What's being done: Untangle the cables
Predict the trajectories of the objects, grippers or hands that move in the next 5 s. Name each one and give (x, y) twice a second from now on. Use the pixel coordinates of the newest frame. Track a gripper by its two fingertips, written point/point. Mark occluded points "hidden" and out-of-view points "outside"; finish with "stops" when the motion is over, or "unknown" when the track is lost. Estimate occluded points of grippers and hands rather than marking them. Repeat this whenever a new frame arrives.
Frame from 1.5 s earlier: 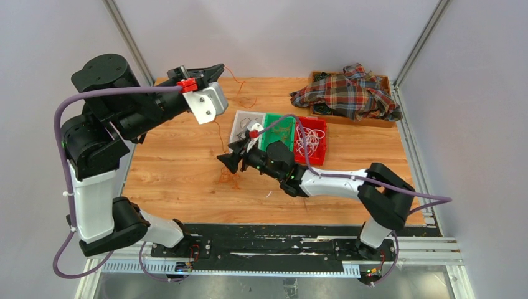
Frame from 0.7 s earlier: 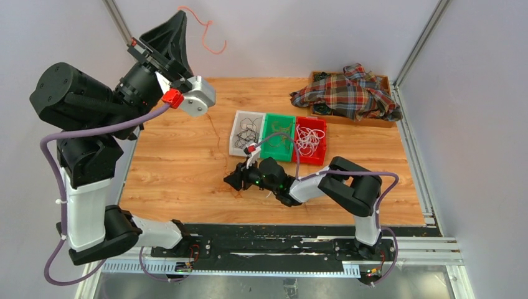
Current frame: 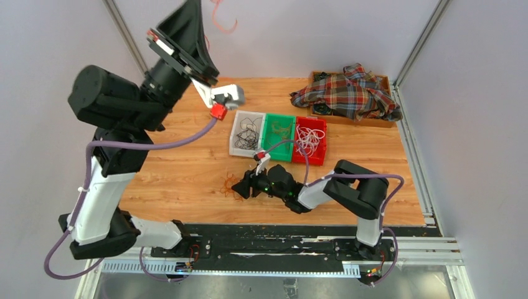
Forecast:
orange cable: (218, 29) (245, 72) (271, 116) (279, 125) (280, 127) (280, 132) (280, 136) stops
robot's left gripper: outside (253, 66)/(253, 66) (281, 73)/(281, 73) (284, 58)/(284, 58) (286, 59)/(286, 59) (275, 91)/(275, 91) (276, 111)/(276, 111) (279, 124)/(279, 124) (285, 131)/(285, 131) (280, 112)/(286, 125) (266, 107)/(276, 126)
robot's right gripper: (232, 187)/(239, 181) (238, 172)/(251, 164) (271, 166)/(288, 161) (295, 172)/(311, 170) (300, 178)/(316, 175) (301, 179)/(317, 176) (302, 180)/(318, 177) (305, 180)/(321, 179) (304, 180)/(321, 179) (304, 180)/(320, 179) (297, 178)/(315, 174)

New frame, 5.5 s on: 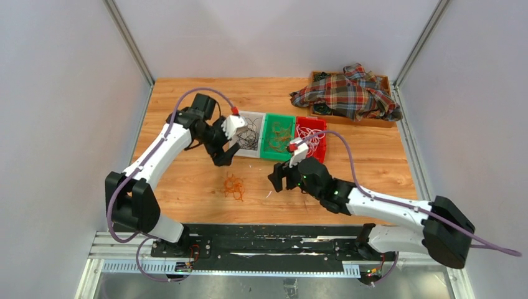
orange cable: (233, 187) (233, 187) (235, 182) (236, 177) (236, 178) (239, 174) (241, 167) (244, 164) (253, 153) (238, 136) (235, 142)
orange cable: (234, 188) (235, 189) (236, 184) (237, 181) (238, 183) (240, 180) (241, 173) (244, 175) (261, 170) (239, 150) (238, 155)
robot's left gripper: (222, 146)/(231, 164) (225, 166)/(230, 178) (233, 177)/(233, 177) (235, 161)/(235, 161) (237, 163)/(237, 163) (240, 156)/(240, 156) (244, 149)/(244, 149) (242, 139)/(242, 139) (237, 130)/(237, 130) (225, 111)/(225, 111) (228, 122)/(228, 122)
robot's right gripper: (269, 176)/(285, 167) (274, 181)/(289, 174) (277, 182)/(292, 176) (256, 168)/(272, 160) (244, 165)/(259, 155) (236, 170)/(248, 158) (232, 172)/(242, 161) (248, 180)/(255, 174) (268, 180)/(271, 178) (287, 180)/(289, 179) (253, 148)/(264, 138)

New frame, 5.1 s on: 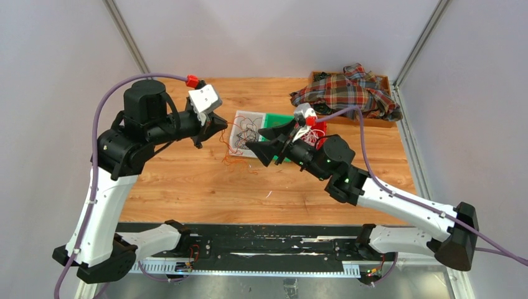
orange cable: (236, 145) (237, 147) (260, 177) (256, 167) (251, 157) (239, 138) (235, 126) (225, 113) (165, 105) (187, 97) (232, 96)
orange cable: (239, 159) (243, 167) (265, 186) (262, 185) (258, 184) (244, 180) (250, 180) (253, 184) (254, 190) stops
robot's left gripper: (228, 124)/(228, 124) (227, 128)/(228, 130) (226, 131)/(234, 151) (242, 144)/(245, 157) (240, 133)/(240, 133) (229, 102)/(229, 102) (223, 94)/(223, 94) (206, 70)/(206, 70) (145, 6)/(145, 6) outside (220, 53)/(220, 53)
robot's right gripper: (246, 143)/(257, 131) (240, 140)/(241, 139) (251, 149)/(251, 148) (249, 153)/(249, 152) (250, 157)/(260, 141) (240, 161)/(253, 143) (227, 162)/(237, 147) (224, 170)/(228, 165) (232, 186)/(237, 182) (231, 190)/(241, 181) (233, 166)/(248, 154)

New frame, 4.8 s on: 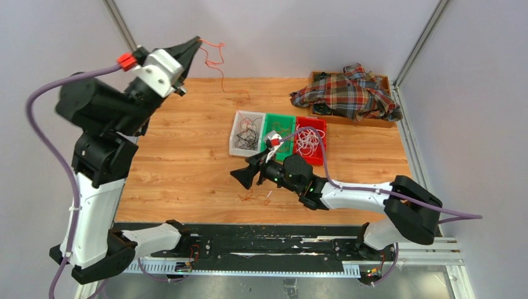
orange cable: (228, 91) (242, 107) (268, 113) (277, 118) (280, 131) (280, 136) stops
robot's left gripper: (202, 39)/(202, 39) (236, 62)/(236, 62) (259, 71)/(259, 71) (272, 68)/(272, 68) (277, 80)/(277, 80) (279, 110)/(279, 110) (283, 128)/(283, 128) (280, 129)/(280, 129) (279, 118)/(285, 131) (238, 94)/(254, 112) (198, 117)/(218, 130)
robot's right gripper: (231, 172)/(244, 160) (240, 159)/(255, 149) (271, 149)/(289, 143) (292, 154)/(311, 151) (300, 156)/(318, 155) (306, 156)/(324, 156) (311, 158)/(329, 159) (313, 160)/(331, 161) (308, 158)/(328, 158) (271, 172)/(289, 163) (241, 200)/(256, 188)

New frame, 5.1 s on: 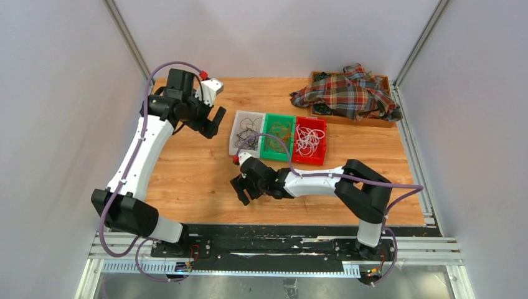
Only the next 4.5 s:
orange cable: (254, 194) (261, 182) (273, 153) (279, 138) stops
robot's left gripper: (197, 119)/(217, 132) (189, 120)/(210, 134) (183, 120)/(204, 133) (181, 120)/(202, 133) (180, 120)/(201, 133) (178, 120)/(199, 132) (179, 145)/(201, 148) (183, 143)/(204, 143) (186, 155)/(207, 157) (183, 141)/(205, 143)
robot's right gripper: (239, 198)/(253, 187) (249, 187)/(250, 187) (263, 123)/(263, 123) (263, 118)/(264, 118) (269, 122)/(279, 119) (270, 124)/(289, 120) (343, 138)/(365, 144) (369, 154)/(390, 163) (362, 154)/(382, 160) (352, 150)/(374, 153)

